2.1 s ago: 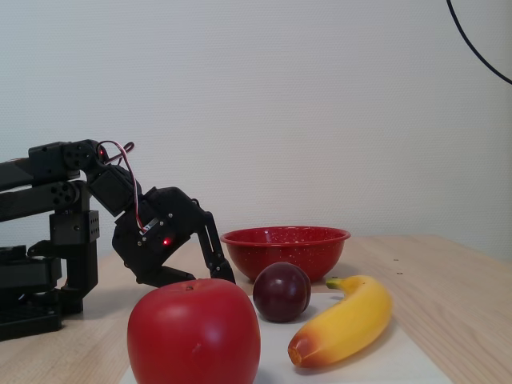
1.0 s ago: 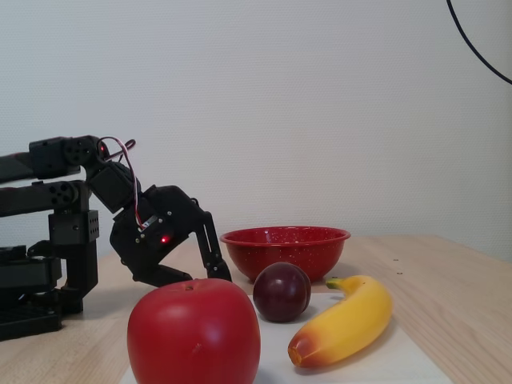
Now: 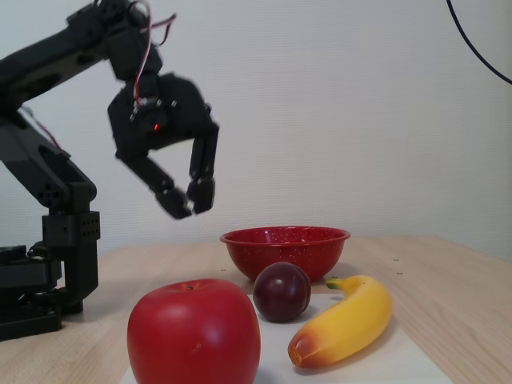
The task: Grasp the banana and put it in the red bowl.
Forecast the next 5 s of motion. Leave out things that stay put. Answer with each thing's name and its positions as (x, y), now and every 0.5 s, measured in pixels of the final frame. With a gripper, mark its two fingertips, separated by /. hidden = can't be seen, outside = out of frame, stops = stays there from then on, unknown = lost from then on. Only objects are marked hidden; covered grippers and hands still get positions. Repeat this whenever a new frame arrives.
yellow banana: (346, 323) (346, 323) (346, 323) (346, 323) (346, 323) (346, 323) (342, 324) (338, 322) (338, 323) (326, 290) (307, 235)
black robot gripper: (185, 218)/(200, 213) (240, 187)/(257, 181) (291, 198)/(316, 189) (305, 234)/(358, 222) (298, 276)/(388, 259) (294, 296)/(397, 281) (297, 317)/(398, 306) (309, 328)/(389, 322) (318, 325)/(388, 321) (310, 293)/(376, 289) (292, 241)/(357, 235)

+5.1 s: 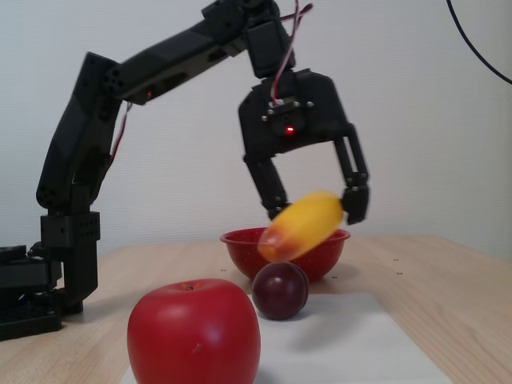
yellow banana: (303, 224) (269, 163) (276, 175) (284, 186) (273, 216) (282, 227) (291, 231) stops
black robot gripper: (288, 231)/(354, 224) (251, 178)/(307, 162) (263, 190)/(307, 171) (275, 203)/(306, 181) (263, 230)/(296, 209) (265, 223)/(289, 210) (265, 202)/(281, 194) (255, 173)/(267, 165) (253, 187)/(264, 178) (257, 228)/(267, 218) (263, 253)/(273, 241)

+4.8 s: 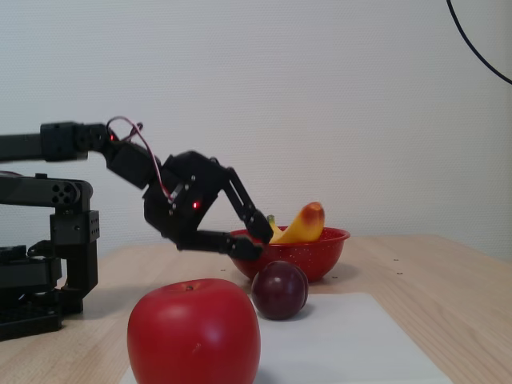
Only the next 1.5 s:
black robot gripper: (259, 254)/(269, 242) (249, 268)/(260, 260) (223, 293)/(235, 291) (219, 294)/(232, 292)

